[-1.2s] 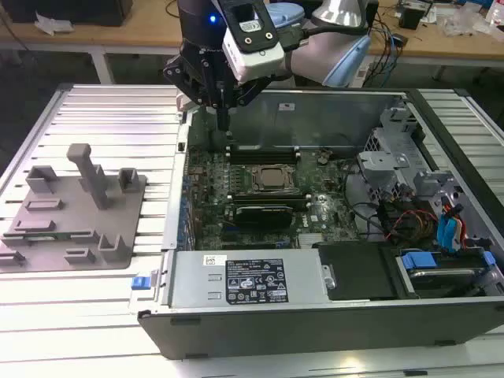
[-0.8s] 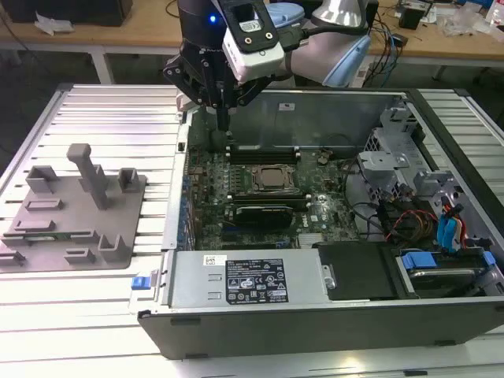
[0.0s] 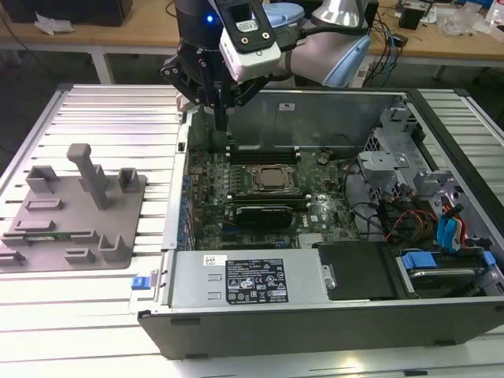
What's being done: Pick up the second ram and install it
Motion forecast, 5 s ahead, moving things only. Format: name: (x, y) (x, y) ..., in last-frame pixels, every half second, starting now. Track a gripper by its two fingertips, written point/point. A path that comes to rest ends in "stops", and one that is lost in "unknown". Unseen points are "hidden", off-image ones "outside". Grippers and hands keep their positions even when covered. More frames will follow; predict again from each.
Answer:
gripper: (219, 140)/(219, 140) (218, 140)/(218, 140) (215, 140)/(215, 140) (211, 140)/(211, 140) (209, 141)/(209, 141) (207, 141)/(207, 141) (204, 141)/(204, 141) (201, 141)/(201, 141) (198, 141)/(198, 141) (195, 141)/(195, 141) (190, 141)/(190, 141)

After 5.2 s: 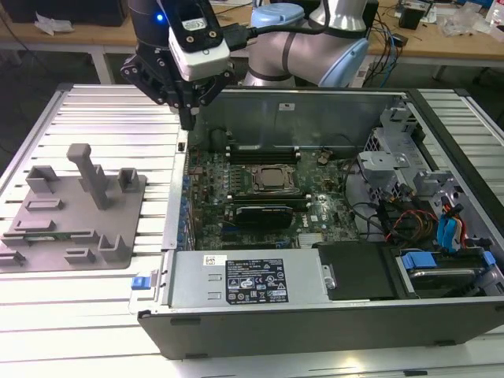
gripper: (188, 141)/(188, 141) (184, 141)/(184, 141) (180, 141)/(180, 141) (174, 141)/(174, 141) (165, 141)/(165, 141) (159, 141)/(159, 141) (154, 141)/(154, 141) (148, 142)/(148, 142) (140, 142)/(140, 142) (134, 142)/(134, 142) (129, 142)/(129, 142)

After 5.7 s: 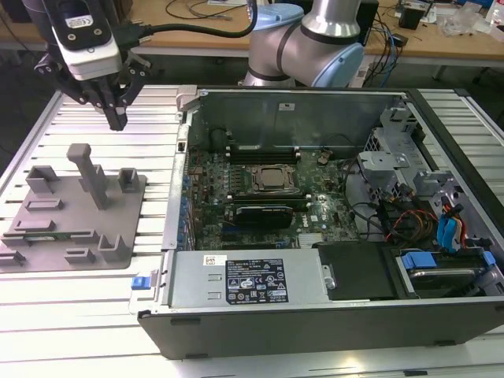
gripper: (122, 142)/(122, 142) (116, 142)/(116, 142) (108, 142)/(108, 142) (102, 142)/(102, 142) (95, 142)/(95, 142) (88, 142)/(88, 142) (82, 142)/(82, 142) (75, 143)/(75, 143) (67, 143)/(67, 143) (62, 148)/(62, 148) (59, 151)/(59, 151)

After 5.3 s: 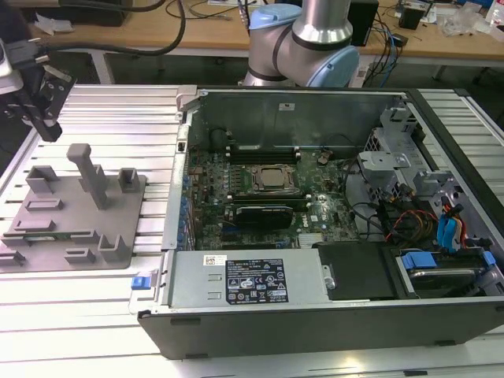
gripper: (57, 153)/(57, 153) (51, 160)/(51, 160) (43, 166)/(43, 166) (35, 173)/(35, 173) (28, 181)/(28, 181) (26, 184)/(26, 184) stops

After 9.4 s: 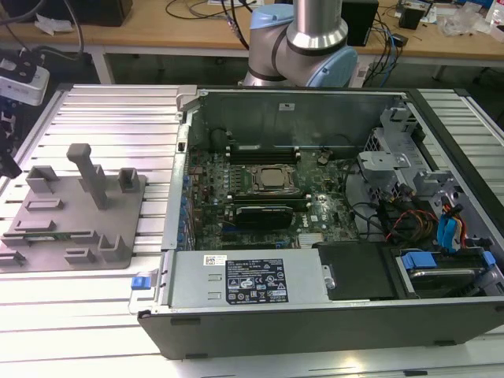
gripper: (16, 189)/(16, 189) (17, 190)/(17, 190) (18, 192)/(18, 192) (19, 193)/(19, 193) (20, 195)/(20, 195) (20, 199)/(20, 199) (22, 204)/(22, 204) (23, 206)/(23, 206) (24, 208)/(24, 208) (25, 210)/(25, 210) (27, 213)/(27, 213)

